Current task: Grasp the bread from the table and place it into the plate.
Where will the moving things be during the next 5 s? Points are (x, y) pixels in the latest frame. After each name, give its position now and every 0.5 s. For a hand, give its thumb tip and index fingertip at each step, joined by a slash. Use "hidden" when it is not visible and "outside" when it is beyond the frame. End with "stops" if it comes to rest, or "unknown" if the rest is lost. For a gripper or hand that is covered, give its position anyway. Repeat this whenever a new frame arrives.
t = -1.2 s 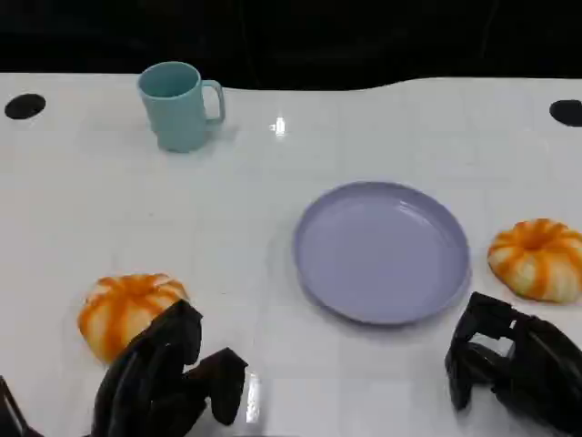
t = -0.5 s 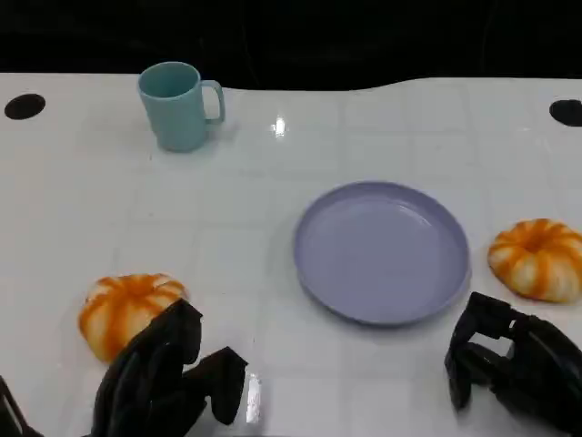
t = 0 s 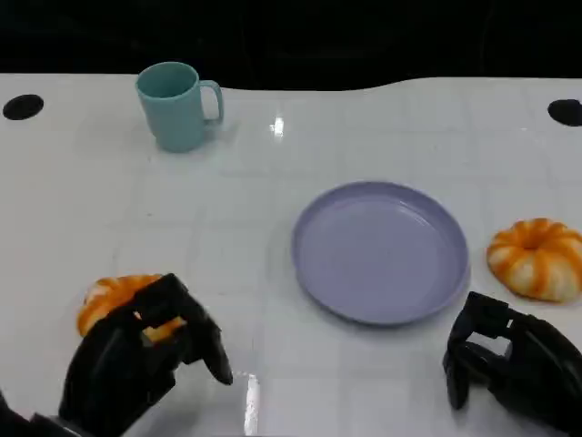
orange striped bread: (134, 318) (134, 318) (134, 318) (134, 317) (137, 311) (152, 290) (185, 250) (244, 194) (326, 198) (377, 204) (382, 212)
left robot hand: (227, 381)/(216, 339) (196, 368)/(220, 277) (146, 374)/(180, 262) (131, 368)/(167, 268) (126, 346)/(155, 279) (130, 330)/(157, 266) (160, 293)/(192, 227) (211, 238)/(249, 173) (295, 235)/(332, 179) (348, 236)/(382, 184) (353, 239)/(386, 178)

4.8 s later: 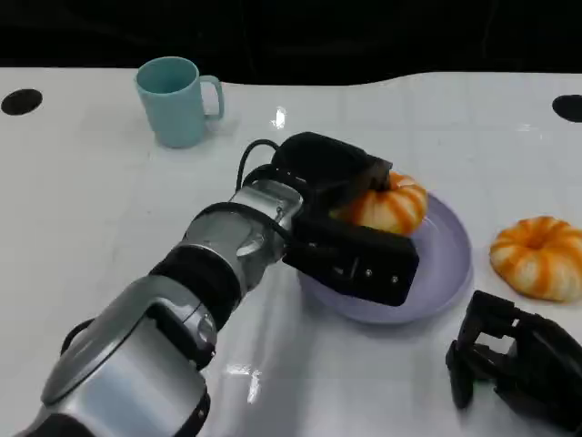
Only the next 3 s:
left robot hand: (351, 239)/(385, 186) (356, 239)/(389, 168) (351, 239)/(377, 174) (333, 267)/(347, 209) (296, 336)/(288, 289) (274, 383)/(263, 347) (269, 399)/(244, 354)
right robot hand: (462, 407)/(451, 364) (462, 407)/(451, 364) (463, 406)/(452, 364) (464, 408)/(453, 365) (463, 412)/(452, 369) (464, 417)/(453, 373) (464, 419)/(453, 375)

